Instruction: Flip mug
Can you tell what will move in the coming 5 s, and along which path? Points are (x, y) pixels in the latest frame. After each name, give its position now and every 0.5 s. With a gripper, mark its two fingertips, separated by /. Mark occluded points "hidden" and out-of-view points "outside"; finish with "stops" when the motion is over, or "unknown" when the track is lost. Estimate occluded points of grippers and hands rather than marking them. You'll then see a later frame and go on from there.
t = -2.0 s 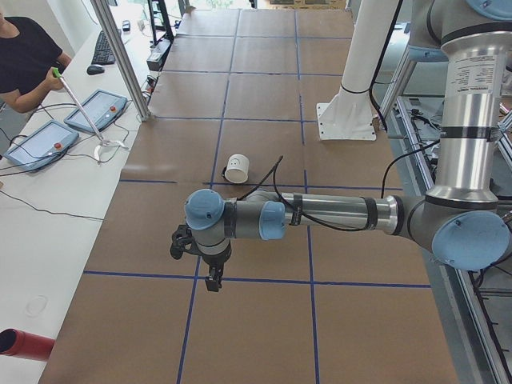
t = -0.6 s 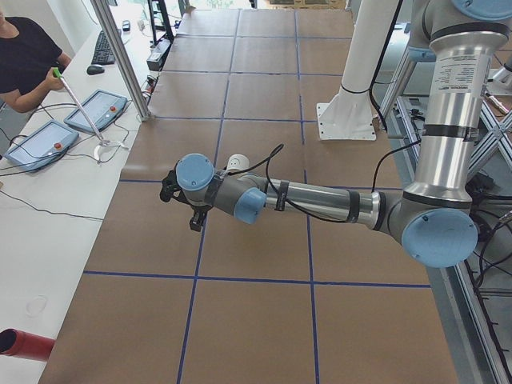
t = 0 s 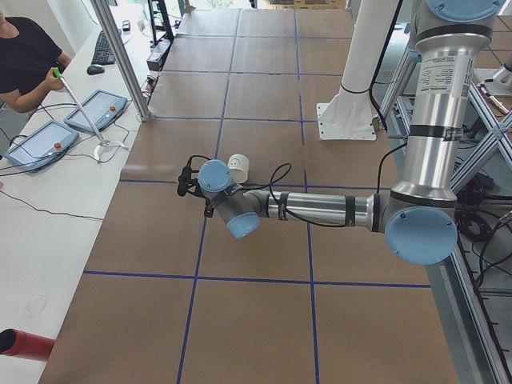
robot's left gripper: (210, 209)/(216, 185) (222, 201)/(224, 178) (229, 188)/(229, 166) (234, 178)/(235, 157) (241, 178)/(243, 158) (240, 174)/(242, 154) (238, 170)/(240, 154) (239, 162)/(239, 155) (240, 151)/(240, 150) (239, 139)/(239, 138) (235, 118)/(235, 117)

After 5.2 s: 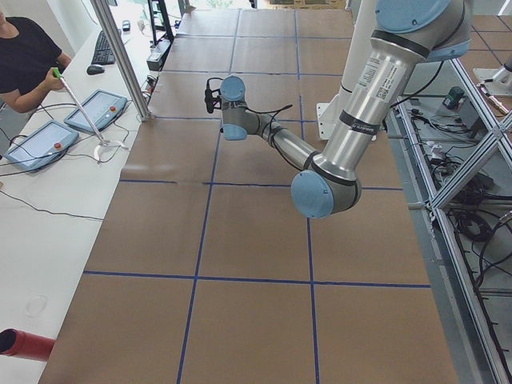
white mug with black handle: hidden hidden hidden (243, 103) (245, 106) (248, 109) (249, 110) stops
robot's left gripper: (233, 110)/(232, 109) (227, 96)/(227, 95) (237, 95)/(237, 94) (244, 98)/(244, 97) (247, 101)/(247, 101) (249, 105)/(249, 104) (252, 106)/(252, 106) (253, 109)/(253, 105) (250, 101)/(252, 90) (240, 91)/(243, 79) (214, 106)/(224, 95)

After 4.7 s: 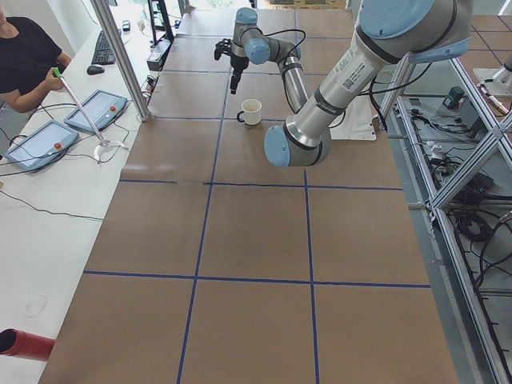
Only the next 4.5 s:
robot's left gripper: (233, 95)/(238, 82) (204, 116)/(215, 105) (184, 161)/(199, 146) (194, 233)/(207, 211) (206, 280)/(217, 253) (211, 288)/(221, 259) stops

